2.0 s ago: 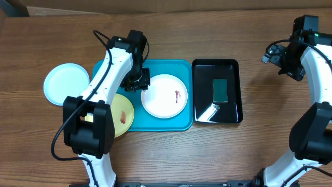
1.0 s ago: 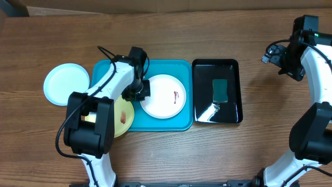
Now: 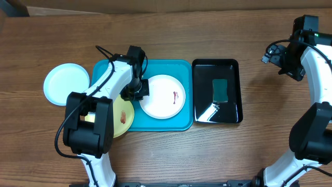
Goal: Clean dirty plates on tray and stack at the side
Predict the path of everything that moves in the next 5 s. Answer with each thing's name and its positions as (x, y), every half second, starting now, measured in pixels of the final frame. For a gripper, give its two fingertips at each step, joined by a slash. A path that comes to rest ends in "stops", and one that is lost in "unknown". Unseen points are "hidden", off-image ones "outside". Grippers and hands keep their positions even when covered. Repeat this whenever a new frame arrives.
robot's right gripper: (265, 62)/(289, 74) (261, 59)/(284, 72) (229, 78)/(247, 86) (208, 86)/(232, 87) (217, 85)/(234, 86) (216, 86)/(232, 88) (214, 89)/(230, 90) (210, 91)/(227, 90) (212, 94)/(226, 94) (220, 94)/(220, 94) (220, 95)/(220, 95)

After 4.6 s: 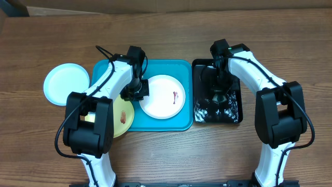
green sponge: (220, 91) (219, 91) (219, 91) (217, 83) (218, 86) (218, 86) (218, 86) (219, 86) (219, 86) (214, 86) (212, 87)
robot's right gripper: (220, 94)/(220, 94) (219, 94)/(220, 94) (219, 93)/(219, 93) (217, 83)/(217, 83) (217, 89)/(217, 89) (219, 87)/(219, 87) (219, 88)/(219, 88) (216, 91)/(216, 91) (220, 87)/(220, 87) (215, 87)/(215, 87) (214, 88)/(214, 88)

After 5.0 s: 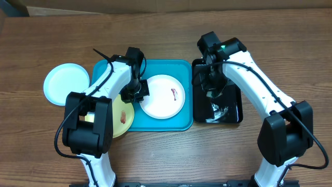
green sponge: (212, 87) (199, 83) (186, 80) (173, 86) (173, 88) (175, 90) (176, 90) (179, 88) (189, 81) (198, 74) (212, 78)
robot's right gripper: (214, 88)/(214, 88) (215, 91)/(215, 91) (179, 81)/(179, 81) (175, 86)/(175, 86) (176, 90)/(176, 90) (178, 93)/(179, 92) (177, 92)/(177, 92) (172, 95)/(172, 95) (161, 102)/(161, 102) (191, 77)/(191, 77) (221, 86)/(221, 86)

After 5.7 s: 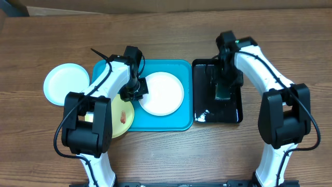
white plate: (161, 94) (161, 93) (159, 87) (157, 82) (160, 78) (165, 72) (171, 66) (186, 69) (202, 72) (215, 73) (220, 77)
robot's left gripper: (139, 99)/(139, 99) (139, 98)/(140, 98) (137, 89)/(137, 89) (135, 83)/(135, 83) (136, 77)/(136, 77) (132, 73)/(132, 73) (143, 64)/(143, 64) (166, 63)/(166, 63) (180, 66)/(180, 66) (193, 66)/(193, 66) (205, 71)/(205, 71)
robot's right gripper: (215, 84)/(231, 85) (232, 64)/(256, 69) (252, 62)/(277, 70) (252, 60)/(276, 68) (252, 60)/(276, 68) (252, 60)/(276, 68) (252, 60)/(276, 68) (252, 55)/(276, 64) (278, 52)/(299, 66) stops

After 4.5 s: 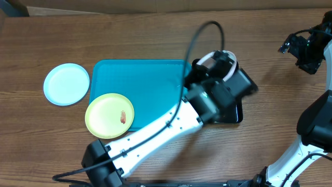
white plate: (216, 73) (220, 77) (216, 76) (190, 71) (112, 58) (62, 82) (61, 86) (61, 84) stops
robot's left gripper: (195, 67)/(195, 67) (204, 71)/(204, 71) (203, 71)/(203, 71) (172, 63)/(173, 63) (81, 67)/(81, 67) (44, 102)/(44, 102) (45, 103)/(45, 103) (45, 99)/(45, 99) (46, 99)/(46, 99) (45, 99)/(45, 99) (49, 101)/(56, 88)

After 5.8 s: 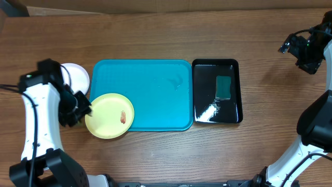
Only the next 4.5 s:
yellow plate: (109, 116) (109, 116) (111, 115) (119, 110) (125, 105) (125, 105) (125, 105) (125, 105) (129, 102) (143, 95)
robot's left gripper: (83, 123)/(91, 116) (87, 136)/(95, 130) (93, 138)/(96, 135) (97, 133)/(97, 133) (107, 113)/(107, 113) (108, 88)/(118, 84) (101, 89)/(113, 88) (99, 99)/(109, 97) (102, 104)/(108, 103) (123, 99)/(123, 99)

